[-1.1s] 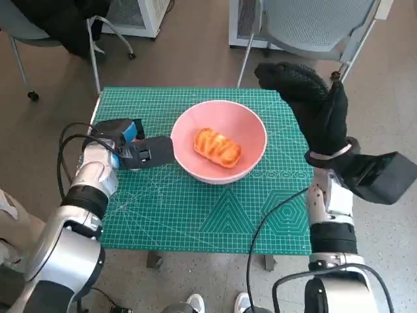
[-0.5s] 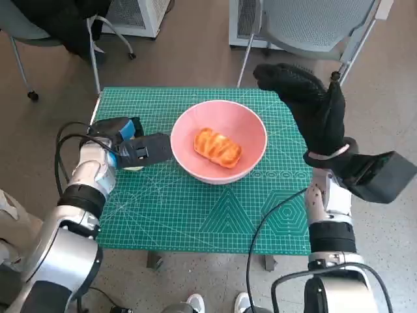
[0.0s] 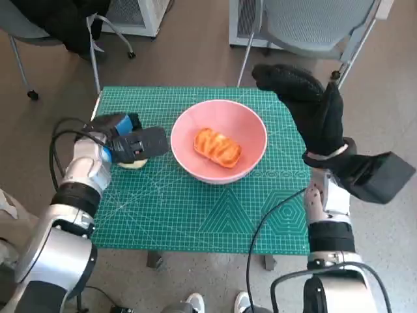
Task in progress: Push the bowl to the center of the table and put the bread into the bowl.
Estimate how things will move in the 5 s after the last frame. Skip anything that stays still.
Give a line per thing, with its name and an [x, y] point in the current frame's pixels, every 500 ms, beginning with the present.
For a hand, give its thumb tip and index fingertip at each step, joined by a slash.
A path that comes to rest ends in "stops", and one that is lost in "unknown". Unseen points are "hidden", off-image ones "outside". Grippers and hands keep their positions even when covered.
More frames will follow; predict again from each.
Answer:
round golden bread bun: [132, 154] [132, 136] [160, 95] [178, 101] [197, 107] [217, 117] [240, 136] stops
left robot hand: [132, 158]/[137, 129] [131, 143]/[142, 115] [152, 112]/[169, 78] [169, 118]/[188, 83] [187, 124]/[207, 88] [197, 128]/[222, 86] [197, 130]/[229, 72] [210, 127]/[224, 63] [199, 96]/[188, 18] [150, 95]/[143, 13] [136, 111]/[131, 25]
right robot hand: [332, 82]/[253, 72] [332, 83]/[253, 72] [330, 82]/[252, 72] [329, 81]/[251, 71] [327, 80]/[249, 70] [327, 79]/[249, 70] [329, 79]/[250, 69] [329, 80]/[249, 68] [339, 71]/[251, 60] [349, 65]/[249, 47] [341, 68]/[236, 48]

